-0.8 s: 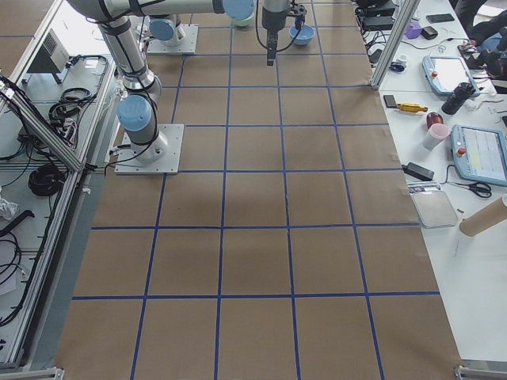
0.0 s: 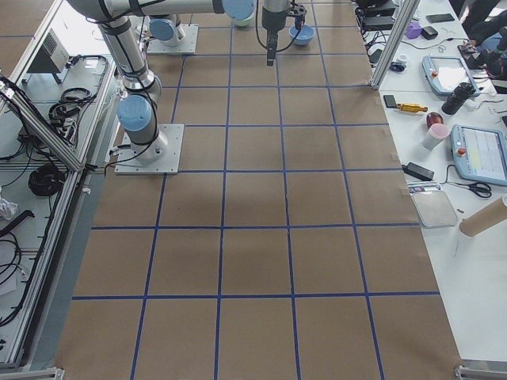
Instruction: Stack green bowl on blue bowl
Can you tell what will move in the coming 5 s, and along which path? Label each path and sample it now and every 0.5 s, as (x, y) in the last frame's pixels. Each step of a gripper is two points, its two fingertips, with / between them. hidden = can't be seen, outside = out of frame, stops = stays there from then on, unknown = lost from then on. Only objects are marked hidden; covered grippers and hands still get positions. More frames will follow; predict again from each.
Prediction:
right gripper: outside outside outside outside outside (240, 12)/(236, 10) (240, 15)/(237, 12) (240, 16)/(238, 14) (243, 9)/(242, 7) (250, 3)/(248, 1) (275, 6)/(273, 4)

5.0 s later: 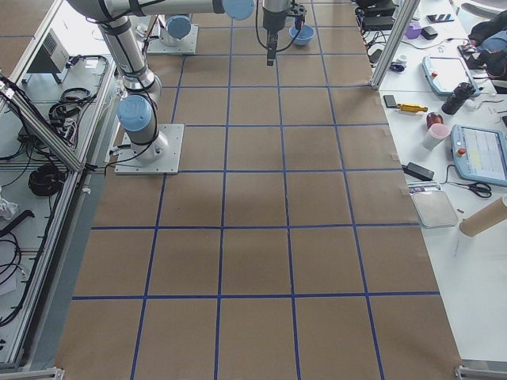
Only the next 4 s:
green bowl: hidden (307, 16) (305, 21) (303, 27) (302, 30) stops
right gripper: (274, 6)/(273, 4) (300, 13)/(298, 11) (301, 19)/(299, 17) (300, 24)/(297, 22) (298, 24)/(296, 22) (298, 16)/(294, 13) outside outside outside

